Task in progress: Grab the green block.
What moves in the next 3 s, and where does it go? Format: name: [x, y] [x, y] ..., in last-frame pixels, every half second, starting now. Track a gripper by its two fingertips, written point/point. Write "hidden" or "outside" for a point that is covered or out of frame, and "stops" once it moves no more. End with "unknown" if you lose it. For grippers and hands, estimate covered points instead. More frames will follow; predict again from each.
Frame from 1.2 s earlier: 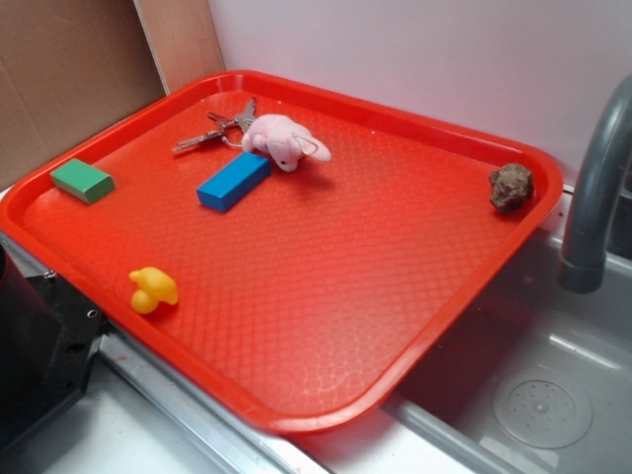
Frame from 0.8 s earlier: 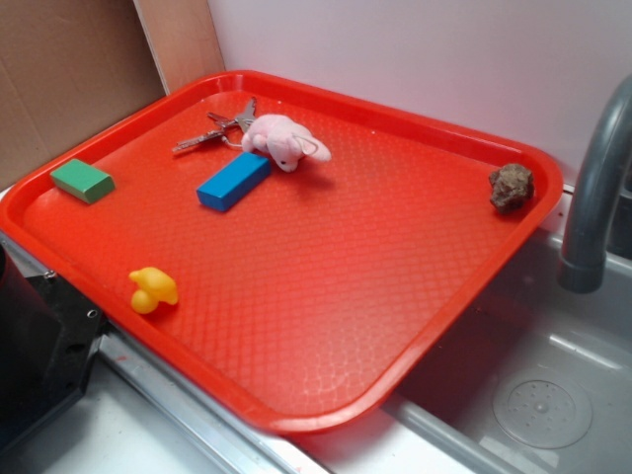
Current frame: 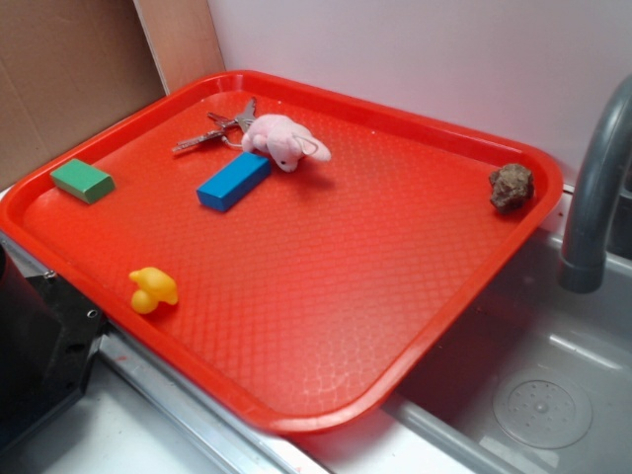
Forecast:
green block: [83, 181] [83, 181] [83, 181] [83, 181] [83, 181] [93, 182] [100, 183]
robot's right gripper: outside [16, 49]/[95, 54] [24, 131]/[101, 115] [33, 168]/[104, 145] [40, 177]/[109, 155] [66, 188]/[127, 165] [84, 179]/[131, 166]

